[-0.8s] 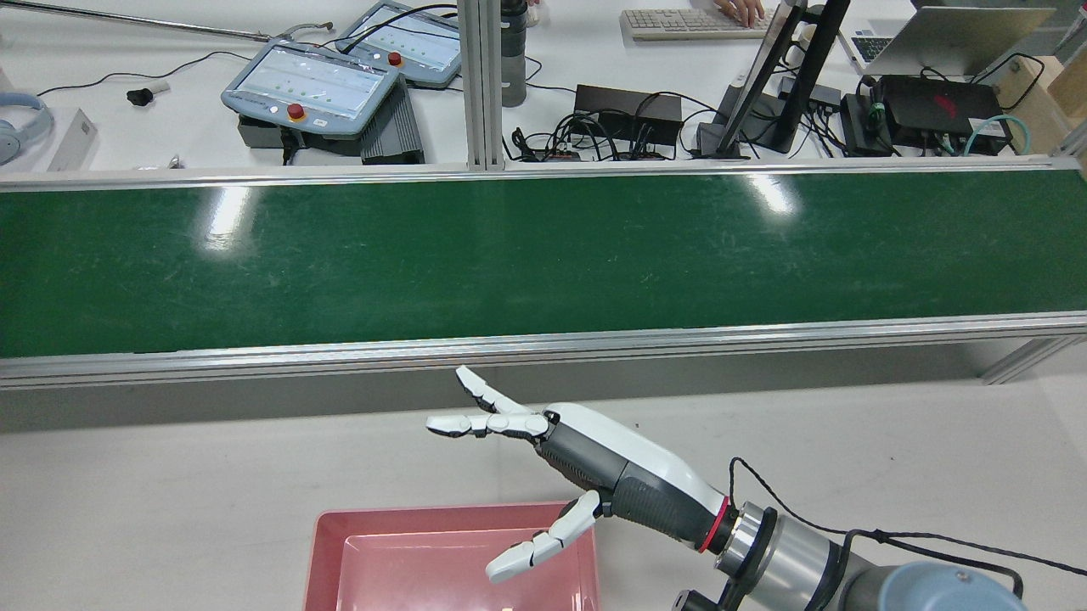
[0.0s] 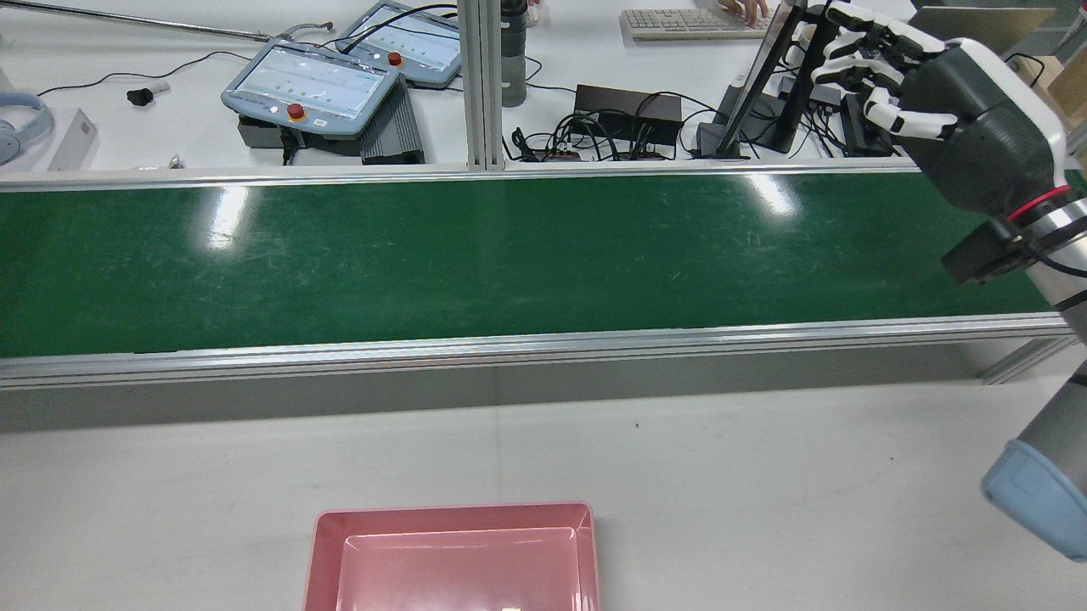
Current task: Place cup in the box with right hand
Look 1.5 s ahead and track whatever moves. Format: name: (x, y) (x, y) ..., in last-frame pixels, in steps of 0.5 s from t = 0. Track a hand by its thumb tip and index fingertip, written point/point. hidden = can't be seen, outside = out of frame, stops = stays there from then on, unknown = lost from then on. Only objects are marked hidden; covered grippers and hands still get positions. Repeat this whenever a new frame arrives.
white and gray robot hand: (875, 97)/(824, 10) (899, 102)/(885, 20) (889, 119)/(894, 32) (893, 126)/(897, 37)

